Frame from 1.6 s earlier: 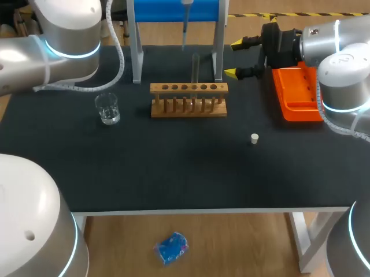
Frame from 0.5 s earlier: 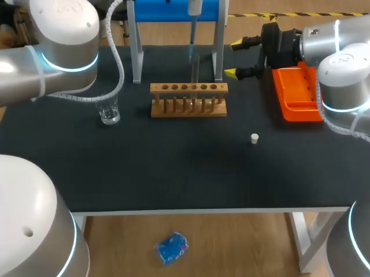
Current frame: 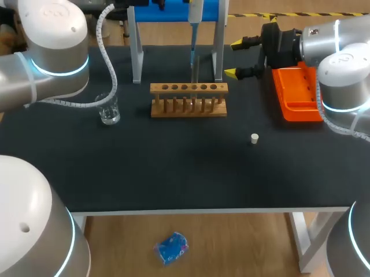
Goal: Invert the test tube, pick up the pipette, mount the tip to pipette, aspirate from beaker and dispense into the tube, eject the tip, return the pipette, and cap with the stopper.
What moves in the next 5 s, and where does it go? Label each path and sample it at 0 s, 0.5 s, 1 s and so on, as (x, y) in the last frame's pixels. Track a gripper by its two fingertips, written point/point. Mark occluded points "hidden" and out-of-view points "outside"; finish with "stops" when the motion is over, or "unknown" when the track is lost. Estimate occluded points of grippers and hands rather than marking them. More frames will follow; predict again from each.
white and blue pipette: (195, 12) (204, 23) (208, 35) (207, 42) (208, 48) (209, 61) (208, 68) stops
translucent blue pipette tip: (192, 59) (200, 75) (203, 88) (202, 93) (202, 98) (202, 110) (200, 116) stops
robot's left gripper: outside outside/(211, 0) (215, 17)/(216, 25) (215, 21)/(215, 29) (216, 31)/(217, 38) (216, 47)/(216, 55) (215, 53)/(215, 60) stops
robot's right gripper: (224, 72)/(229, 49) (224, 72)/(229, 49) (228, 75)/(229, 53) (242, 87)/(241, 61) (240, 87)/(238, 62) (233, 84)/(228, 60) (224, 82)/(217, 58) (212, 86)/(203, 62) (203, 85)/(196, 66) (200, 78)/(197, 71) (202, 78)/(199, 71)

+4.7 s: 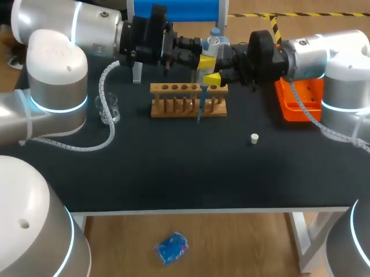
white and blue pipette: (209, 67) (209, 67) (210, 66) (210, 66) (225, 59) (262, 49) (265, 50) (278, 41) (299, 31) (304, 28) (322, 29)
translucent blue pipette tip: (199, 115) (201, 116) (203, 117) (205, 117) (219, 109) (253, 96) (256, 98) (258, 91) (277, 78) (282, 75) (301, 74)
robot's left gripper: (216, 52)/(216, 59) (216, 51)/(216, 59) (216, 52)/(216, 59) (216, 46)/(216, 65) (216, 42)/(216, 69) stops
robot's right gripper: (200, 78)/(197, 71) (203, 77)/(200, 70) (202, 78)/(199, 71) (202, 78)/(199, 71) (214, 71)/(212, 65) (253, 59)/(252, 52) (256, 60)/(255, 53) (268, 50)/(266, 44) (291, 43)/(289, 36) (293, 41)/(291, 35) (314, 36)/(312, 30)

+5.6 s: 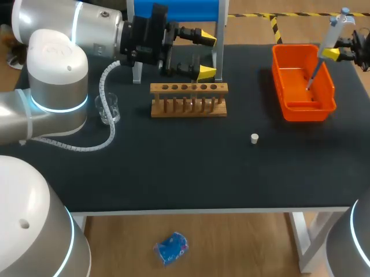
robot's left gripper: (216, 42)/(216, 69) (234, 30)/(236, 56) (273, 21)/(274, 44) (281, 20)/(281, 43) (295, 11)/(296, 32) (308, 3)/(311, 22) (308, 1)/(312, 20) (315, 5)/(317, 13) (331, 4)/(331, 4) (337, 7)/(337, 7) (340, 9)/(340, 9)

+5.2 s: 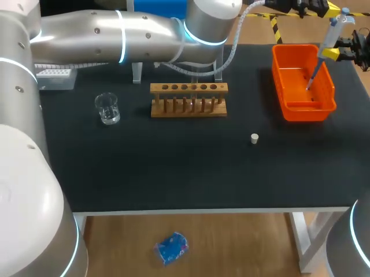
white and blue pipette: (330, 41) (330, 42) (329, 43) (329, 43) (329, 42) (330, 41) (330, 41) (330, 41) (328, 43) (322, 48) (306, 58)
robot's left gripper: (340, 11)/(340, 11) (340, 14)/(340, 14) (340, 18)/(340, 18) (339, 21)/(339, 21) (341, 13)/(342, 14) outside/(344, 15) (322, 13)/(330, 32) (315, 25)/(325, 47) (317, 35)/(324, 59) (295, 57)/(302, 84) (289, 57)/(296, 86)
robot's right gripper: (321, 50)/(319, 44) (321, 50)/(319, 44) (320, 51)/(319, 45) (320, 52)/(319, 46) (320, 51)/(319, 45) (321, 50)/(319, 44) (321, 50)/(319, 44) (321, 50)/(319, 44) (321, 50)/(319, 44) (312, 58)/(311, 51) (290, 68)/(290, 61)

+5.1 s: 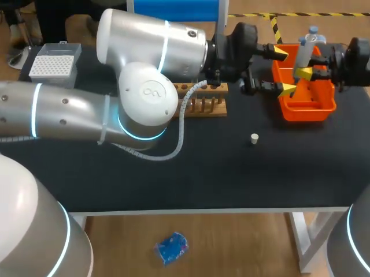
white and blue pipette: (303, 60) (305, 62) (289, 71) (273, 80) (259, 89) (251, 91) (249, 91) (249, 91) (250, 91) (249, 92) (250, 95)
robot's left gripper: (288, 58)/(296, 86) (287, 58)/(294, 87) (264, 70)/(274, 97) (256, 76)/(266, 104) (256, 77)/(267, 104) (256, 77)/(266, 103) (256, 76)/(266, 104) (253, 75)/(265, 103) (253, 77)/(264, 104) (254, 80)/(263, 101) (256, 85)/(259, 93)
robot's right gripper: (292, 70)/(292, 63) (295, 72)/(295, 65) (277, 80)/(276, 74) (257, 92)/(255, 85) (251, 100)/(249, 92) (243, 103)/(241, 95) (240, 101)/(239, 94) (240, 101)/(238, 94) (240, 102)/(238, 94) (240, 104)/(238, 96) (240, 105)/(238, 98)

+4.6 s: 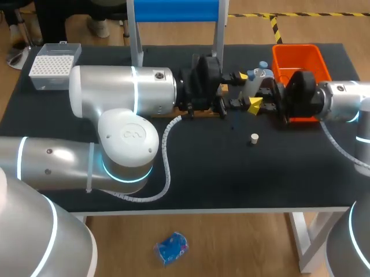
white and blue pipette: (249, 93) (250, 95) (250, 93) (250, 95) (249, 97) (243, 99) (234, 101) (219, 88) (199, 88) (183, 85) (170, 73)
robot's left gripper: (255, 82)/(262, 99) (256, 85)/(259, 92) (256, 83)/(261, 96) (256, 85)/(259, 92) (256, 86)/(259, 93) (248, 87)/(251, 95) (239, 90)/(243, 98) (230, 71)/(235, 78) (195, 79)/(202, 86) (191, 77)/(197, 84) (167, 56)/(173, 62)
robot's right gripper: (240, 104)/(238, 97) (240, 105)/(238, 98) (240, 104)/(238, 97) (240, 105)/(238, 98) (241, 109)/(236, 91) (254, 109)/(250, 83) (263, 109)/(259, 83) stops

